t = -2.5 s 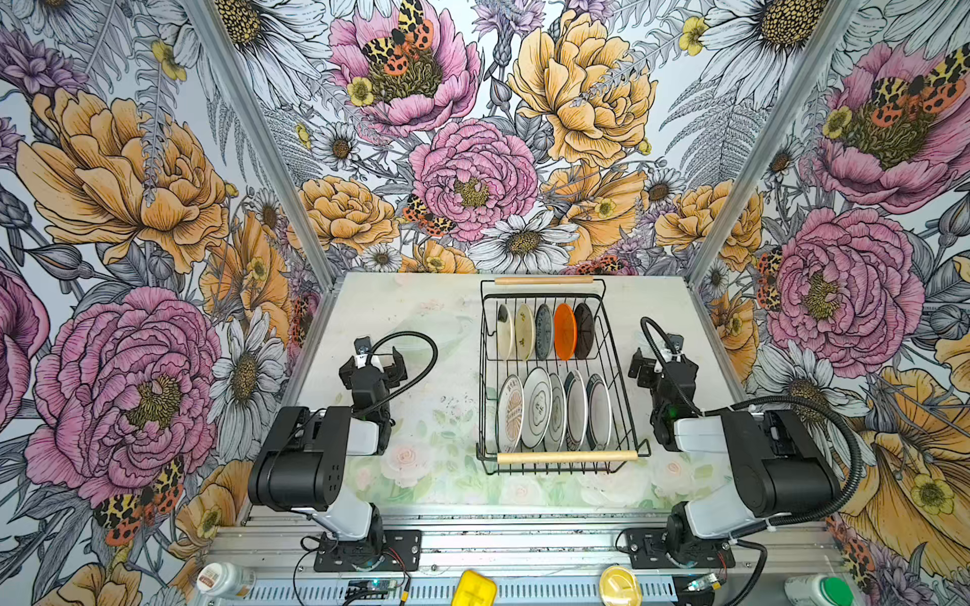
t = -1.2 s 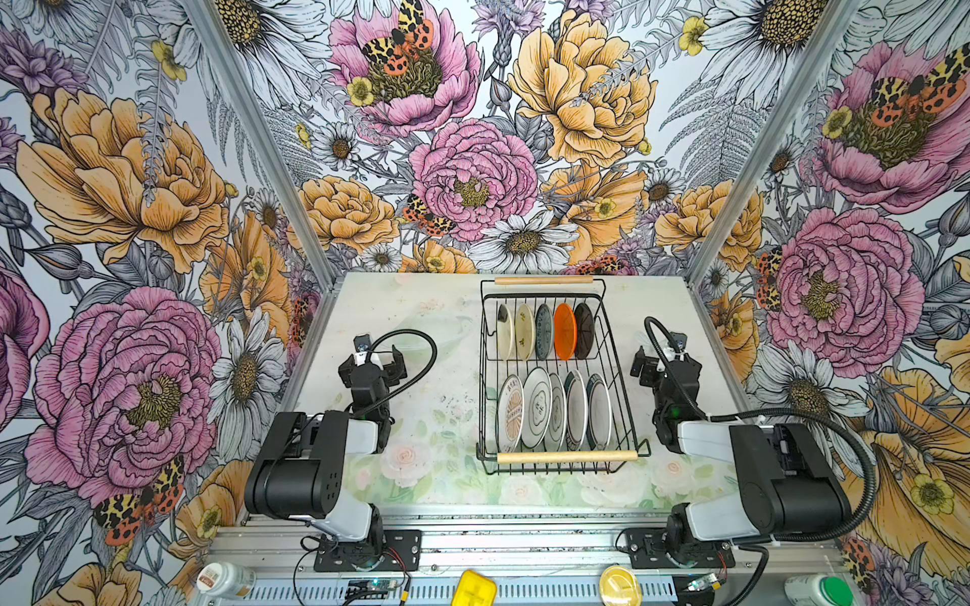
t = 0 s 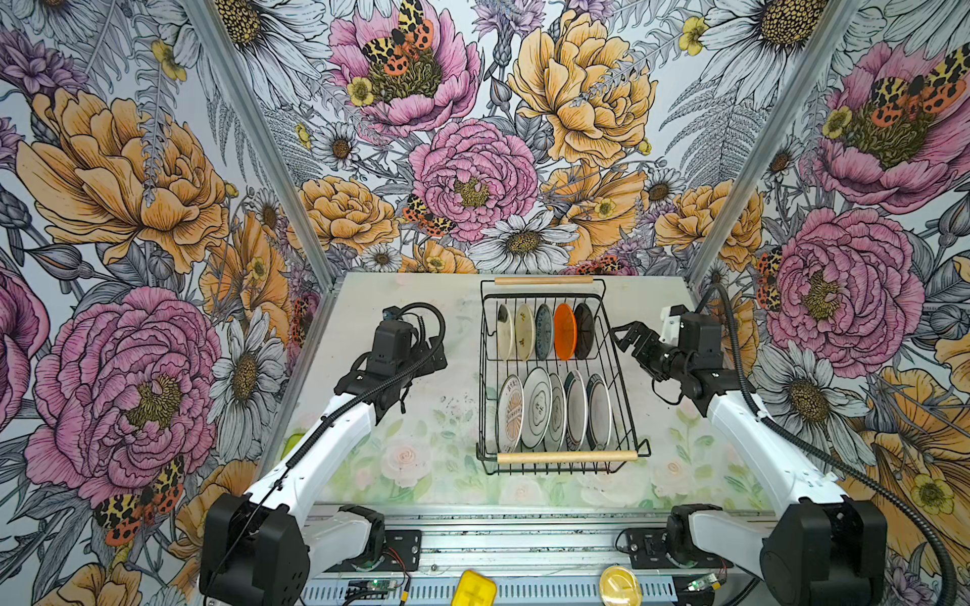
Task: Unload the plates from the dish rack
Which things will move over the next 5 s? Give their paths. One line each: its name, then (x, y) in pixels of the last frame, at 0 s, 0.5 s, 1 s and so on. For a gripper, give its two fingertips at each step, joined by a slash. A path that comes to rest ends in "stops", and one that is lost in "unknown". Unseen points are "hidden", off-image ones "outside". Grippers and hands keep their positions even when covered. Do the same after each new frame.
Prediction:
black wire dish rack with wooden handles: (553, 376) (553, 376) (549, 374) (518, 371) (492, 374) (485, 374) stops
white plate with orange sunburst: (511, 414) (511, 414) (508, 414) (490, 415) (473, 420) stops
robot's left gripper: (404, 356)/(441, 345) (426, 357)/(460, 345) (419, 357)/(452, 342) (409, 358)/(440, 341) (394, 364)/(423, 343) (386, 368)/(415, 346) (383, 374)/(413, 352) (392, 379)/(424, 358) stops
robot's right gripper: (612, 331)/(636, 353) (599, 334)/(622, 357) (577, 326)/(601, 346) (538, 310)/(562, 328) (497, 295)/(519, 311) (522, 290)/(548, 305) (578, 302)/(611, 316) (604, 374)/(634, 393) (598, 405)/(623, 422) (586, 411)/(607, 425) (572, 405)/(596, 417)

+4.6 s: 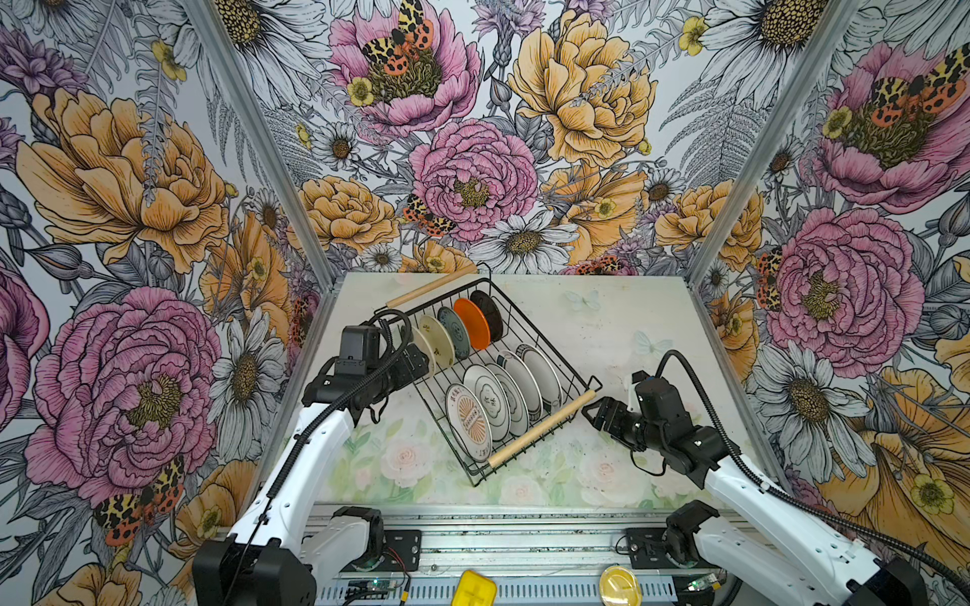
black wire dish rack with wooden handles: (485, 374) (479, 368) (443, 350) (425, 339) stops
white plate with orange sunburst: (468, 421) (465, 417) (444, 392) (433, 377) stops
robot's left gripper: (394, 379)/(427, 359) (388, 379)/(421, 358) (376, 380)/(407, 357) (372, 379)/(404, 354) (372, 376)/(404, 352) (367, 372)/(400, 348) (363, 375)/(397, 352) (335, 366)/(373, 343) (332, 344)/(369, 325) (365, 327)/(394, 318) (373, 336)/(395, 330)
robot's right gripper: (583, 411)/(605, 424) (569, 401)/(593, 412) (541, 359)/(563, 367) (518, 327)/(537, 334) (521, 317)/(542, 326) (528, 320)/(549, 329) (534, 322)/(557, 329) (540, 330)/(564, 336) (547, 327)/(572, 332) (534, 335)/(558, 341) (516, 332)/(538, 341)

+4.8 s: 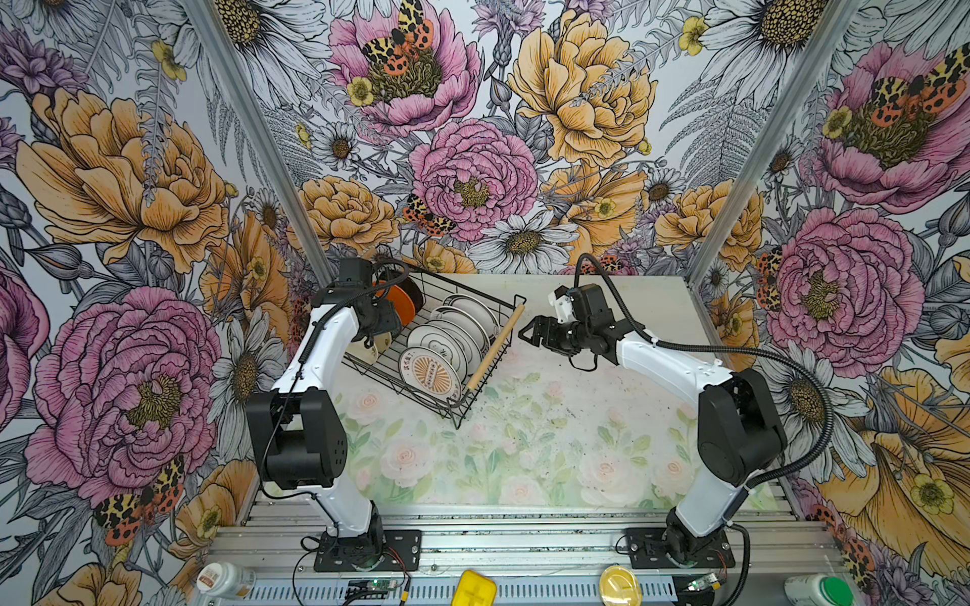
white plate with orange sunburst: (430, 374) (430, 371) (429, 368) (427, 367) (427, 367) (427, 367) (427, 367) (431, 364) (448, 362) (463, 361) (464, 362)
robot's left gripper: (368, 330)/(393, 323) (381, 355)/(399, 350) (398, 363)/(414, 359) (413, 368)/(427, 365) (416, 366)/(436, 362) (451, 344)/(471, 345) (472, 342)/(491, 346) (490, 345)/(497, 347) (509, 329)/(516, 329) (517, 321)/(523, 317) (510, 310)/(516, 304)
robot's right gripper: (521, 333)/(543, 341) (512, 320)/(533, 330) (506, 298)/(526, 310) (506, 282)/(526, 295) (536, 289)/(556, 303) (553, 307)/(576, 320) (568, 324)/(591, 338) (576, 328)/(599, 342) (578, 329)/(601, 342) (569, 326)/(589, 339) (547, 333)/(568, 344)

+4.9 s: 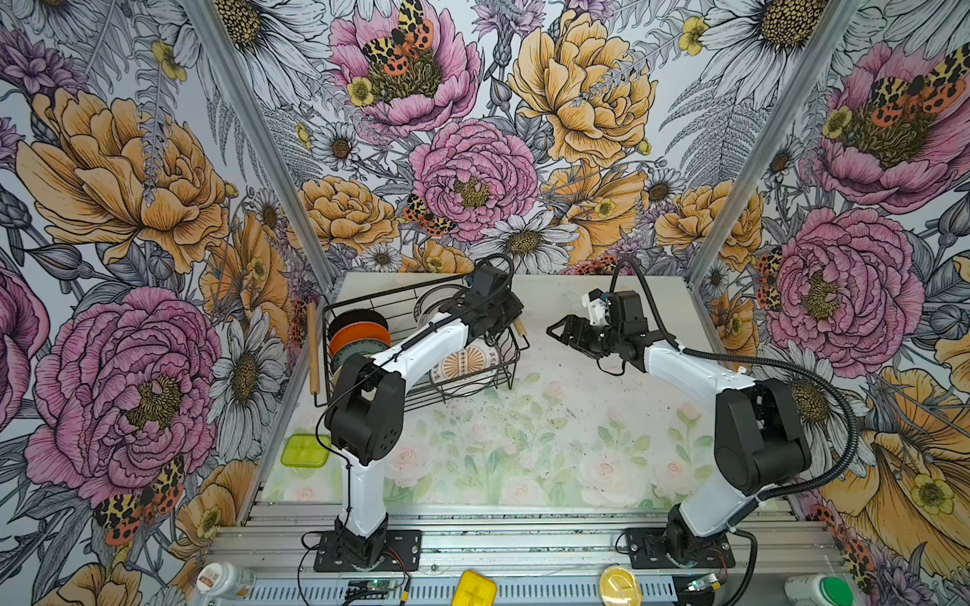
black wire dish rack with wooden handles: (420, 338) (416, 340) (413, 340) (409, 338) (399, 335) stops
white plate with orange sunburst: (464, 362) (462, 362) (461, 360) (460, 354) (447, 345) stops
robot's left gripper: (514, 310)/(518, 306) (487, 300)/(499, 285) (465, 291)/(489, 268) (412, 280)/(450, 269) (381, 310)/(425, 304) (407, 328)/(446, 331) (418, 318)/(453, 330) (433, 319)/(456, 332) (433, 323)/(451, 334) (436, 327)/(444, 333) (438, 329)/(441, 332)
robot's right gripper: (548, 330)/(569, 341) (529, 362)/(552, 371) (499, 372)/(525, 379) (489, 363)/(514, 369) (476, 353)/(503, 356) (492, 351)/(520, 351) (542, 362)/(569, 365) (550, 367)/(576, 370) stops

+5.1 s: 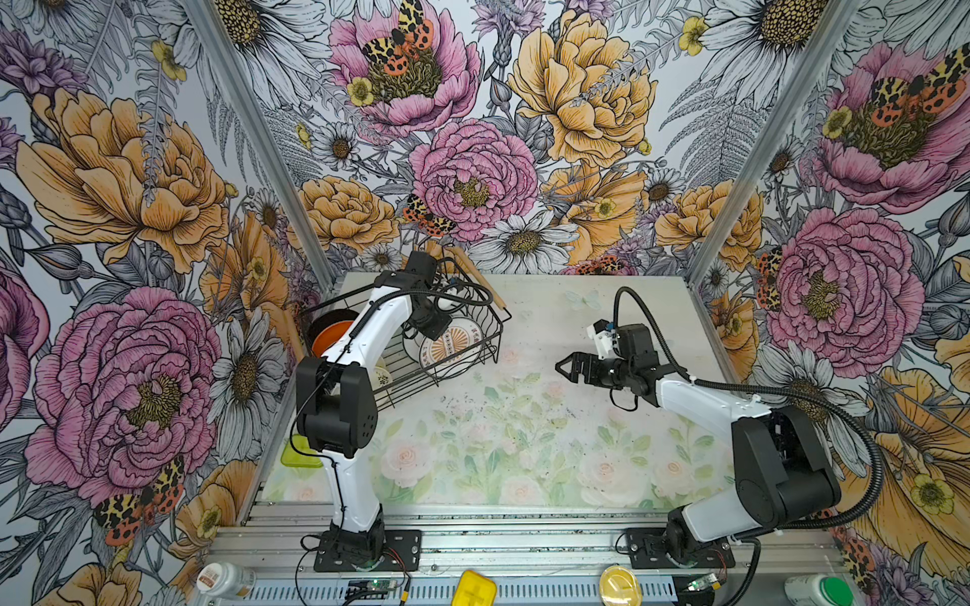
white plate with orange sunburst: (452, 345) (456, 345) (454, 343) (452, 336) (463, 332) (474, 328) (489, 331) (505, 335) (520, 340) (570, 312) (612, 313)
robot's left gripper: (439, 330)/(442, 332) (440, 333)/(441, 335) (438, 335)/(439, 336) (428, 326)/(430, 326) (416, 306)/(418, 306) (439, 331)/(441, 331) (473, 347)/(474, 346) (489, 352)/(490, 351) (495, 357)/(503, 352) (459, 342)/(488, 329) (408, 327)/(448, 314)
robot's right gripper: (557, 366)/(583, 371) (560, 366)/(585, 372) (561, 367)/(587, 372) (561, 366)/(587, 372) (561, 354)/(587, 360) (549, 337)/(567, 340) (527, 354)/(540, 356) (530, 347)/(536, 349) (535, 343)/(536, 343) (579, 326)/(581, 326) (635, 313)/(638, 314)

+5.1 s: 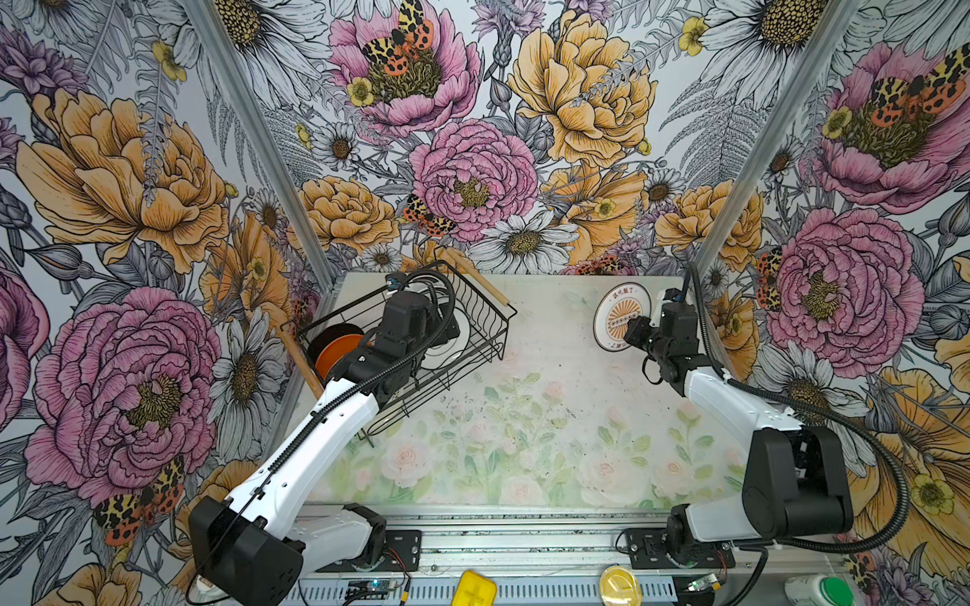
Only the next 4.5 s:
white plate with orange sunburst: (621, 317) (612, 328) (612, 328) (610, 331) (609, 335) stops
robot's left gripper: (409, 321)/(450, 309) (412, 307)/(455, 302) (401, 311)/(444, 307) (401, 313)/(443, 308) (400, 317)/(442, 311) (398, 321)/(440, 316) (398, 335)/(438, 331) stops
robot's right gripper: (630, 321)/(633, 323) (622, 331)/(624, 333) (620, 333)/(622, 335) (617, 337)/(619, 340) (615, 338)/(619, 345) (613, 331)/(626, 353) (633, 354)/(655, 383) (642, 354)/(668, 381) stops

